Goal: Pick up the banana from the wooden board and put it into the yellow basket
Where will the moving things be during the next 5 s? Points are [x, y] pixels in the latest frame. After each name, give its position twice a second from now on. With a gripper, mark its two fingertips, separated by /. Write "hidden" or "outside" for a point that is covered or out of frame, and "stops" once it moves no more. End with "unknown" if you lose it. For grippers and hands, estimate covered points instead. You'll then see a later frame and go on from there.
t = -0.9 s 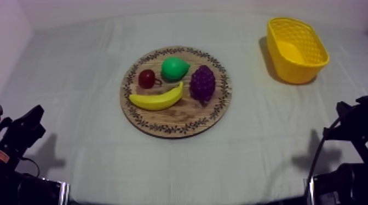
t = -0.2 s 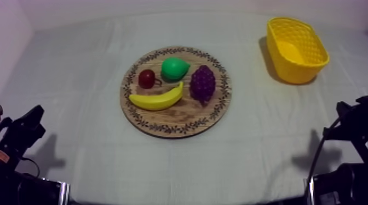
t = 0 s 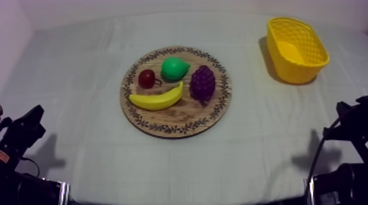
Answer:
robot's right gripper: [340, 105]/[340, 105] [336, 105]/[336, 105] [337, 86]/[337, 86] [335, 31]/[335, 31] [294, 2]/[294, 2] [235, 30]/[235, 29] [196, 69]/[197, 62] [177, 101]/[180, 61] [162, 106]/[166, 71] [157, 114]/[161, 84] [162, 106]/[163, 94]

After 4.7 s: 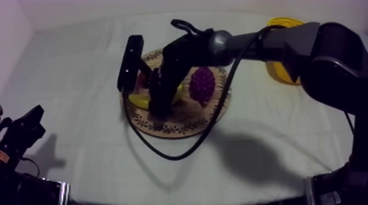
yellow banana: [157, 100] hidden hidden hidden hidden [295, 52] [293, 54] stops
purple grape bunch: [202, 85] [197, 84] [192, 83] [187, 81] stops
robot's right gripper: [156, 113]/[159, 87] [166, 100]/[167, 88] [188, 48]/[192, 36] outside [285, 6]/[293, 3] [288, 25]/[299, 22] [300, 16]/[314, 14] [325, 2]/[333, 3] [354, 25]/[355, 25] [351, 63]/[351, 63] [337, 96]/[337, 96]

